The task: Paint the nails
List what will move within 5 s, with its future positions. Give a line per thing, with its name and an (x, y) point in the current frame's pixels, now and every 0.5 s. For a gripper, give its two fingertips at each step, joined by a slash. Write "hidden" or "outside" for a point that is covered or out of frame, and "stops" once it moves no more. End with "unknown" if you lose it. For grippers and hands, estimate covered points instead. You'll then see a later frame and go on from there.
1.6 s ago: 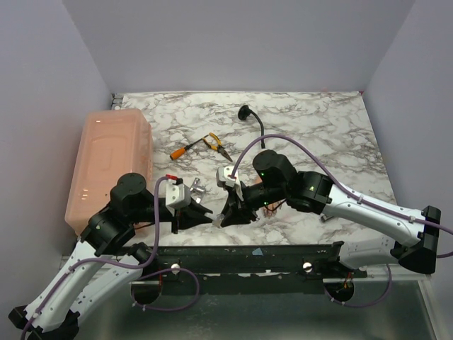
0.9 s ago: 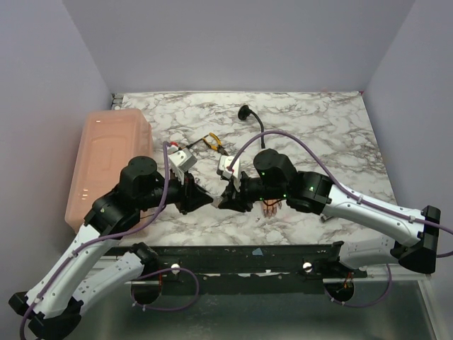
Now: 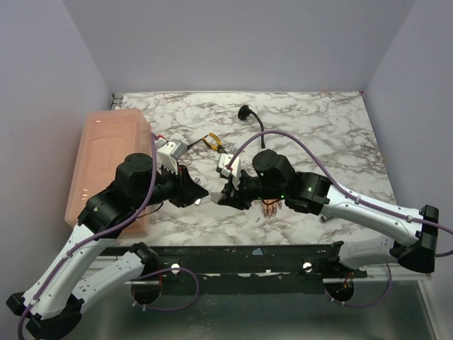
clear nail polish bottle: (216, 198) (216, 198) (219, 196) (236, 185) (267, 165) (284, 166) (300, 167) (314, 168) (313, 167) (311, 166) (309, 165)
white brush cap: (205, 193) (202, 192) (199, 191) (198, 191) (207, 196) (219, 199) (232, 202) (245, 203) (250, 199) stops
robot's left gripper: (205, 190)/(207, 191) (202, 188)/(205, 189) (198, 187)/(201, 189) (198, 189)/(200, 191) (206, 194)/(209, 195) (216, 193)/(218, 194) (231, 199)/(233, 200) (244, 200)/(247, 202) (251, 195)/(253, 196) stops
robot's right gripper: (218, 200)/(220, 195) (219, 200)/(220, 195) (219, 201)/(220, 196) (236, 185)/(239, 181) (266, 166)/(271, 163) (298, 158)/(304, 156) (310, 163)/(316, 163) (313, 164)/(318, 163) (310, 165)/(316, 164) (308, 166)/(314, 165) (307, 166)/(312, 165)

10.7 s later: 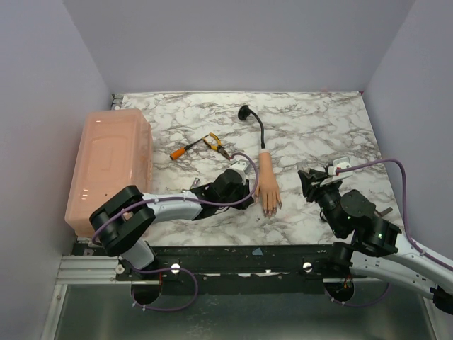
robot's left gripper: (249, 198)/(252, 199) (251, 196)/(254, 196) (252, 194)/(254, 195) (251, 196)/(254, 196) (251, 197)/(253, 198) (250, 199)/(253, 199) (249, 194)/(252, 195) (251, 189)/(254, 190) (248, 193)/(251, 194) stops

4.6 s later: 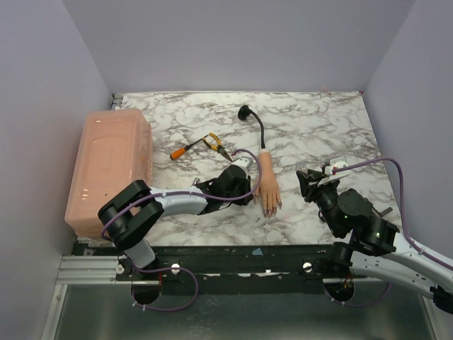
clear nail polish bottle: (301, 167) (301, 167) (301, 167) (299, 168) (286, 172) (265, 175) (252, 189) (242, 202) (237, 203) stops
white brush cap: (251, 198) (253, 198) (254, 200) (253, 200) (245, 192) (223, 185) (216, 185) (218, 185) (221, 188) (223, 191) (222, 193)
robot's left gripper: (249, 195)/(252, 196) (251, 194)/(254, 195) (252, 198)/(255, 199) (254, 199)/(256, 200) (245, 188)/(248, 189) (219, 181)/(222, 183) (212, 180)/(215, 183) (219, 183)/(221, 186) (225, 187)/(226, 190) (224, 190)/(225, 193) (223, 192)/(225, 195)
robot's right gripper: (299, 169)/(304, 168) (299, 169)/(304, 168) (299, 169)/(305, 168) (299, 169)/(304, 168) (282, 173)/(287, 170) (264, 177)/(268, 173) (252, 192)/(255, 188) (242, 207)/(243, 202) (236, 208)/(237, 203) stops

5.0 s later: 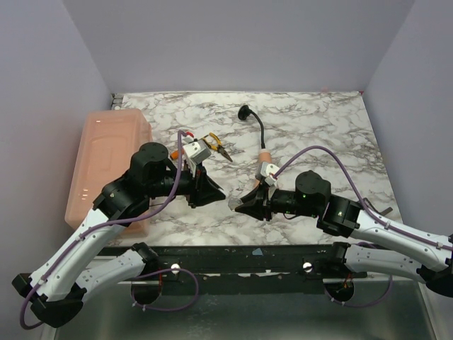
clear nail polish bottle: (235, 204) (234, 204) (234, 206) (233, 207) (232, 208) (231, 209) (231, 212) (229, 216) (228, 210) (227, 204) (227, 201)
white brush cap: (222, 193) (224, 193) (226, 195) (225, 197) (225, 199) (224, 201) (224, 205) (221, 210) (221, 204) (220, 197) (220, 194)
robot's left gripper: (223, 192)/(225, 195) (226, 193)/(227, 195) (227, 195)/(228, 197) (226, 195)/(228, 198) (225, 198)/(226, 201) (228, 201)/(229, 203) (227, 205)/(228, 208) (228, 209)/(228, 222) (221, 199)/(222, 230) (213, 183)/(222, 201) (215, 186)/(222, 198)
robot's right gripper: (235, 207)/(237, 202) (235, 208)/(236, 203) (235, 209)/(236, 204) (235, 209)/(236, 204) (234, 208)/(236, 203) (232, 210)/(233, 205) (231, 215)/(231, 209) (228, 220)/(228, 215) (227, 220)/(226, 214) (227, 206)/(228, 201) (227, 204)/(228, 198)

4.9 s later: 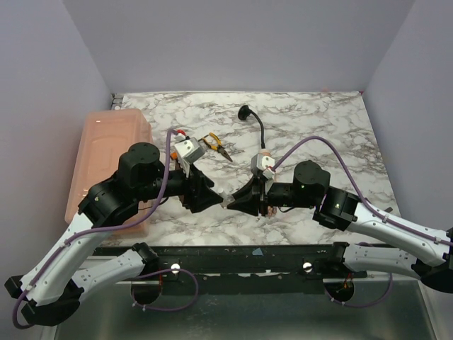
clear nail polish bottle: (227, 201) (226, 202) (225, 209) (226, 225) (228, 229) (232, 209) (234, 200) (231, 200) (229, 201) (228, 211) (227, 223)
white brush cap: (220, 194) (220, 195) (219, 201) (219, 217) (221, 223) (227, 202) (229, 192) (225, 192) (223, 192) (222, 204) (220, 216)
robot's left gripper: (214, 185)/(223, 199) (218, 189)/(225, 199) (224, 198)/(225, 202) (225, 217)/(224, 222) (221, 211)/(216, 239) (206, 195)/(212, 220) (205, 177)/(216, 194) (211, 176)/(221, 189) (220, 185)/(225, 192) (224, 198)/(225, 202) (224, 219)/(222, 224)
robot's right gripper: (227, 204)/(228, 198) (226, 205)/(227, 199) (226, 208)/(227, 203) (228, 227)/(226, 221) (231, 232)/(228, 226) (233, 213)/(233, 207) (236, 204)/(236, 198) (232, 203)/(233, 198) (229, 203)/(230, 197) (228, 208)/(228, 203) (230, 228)/(228, 223)

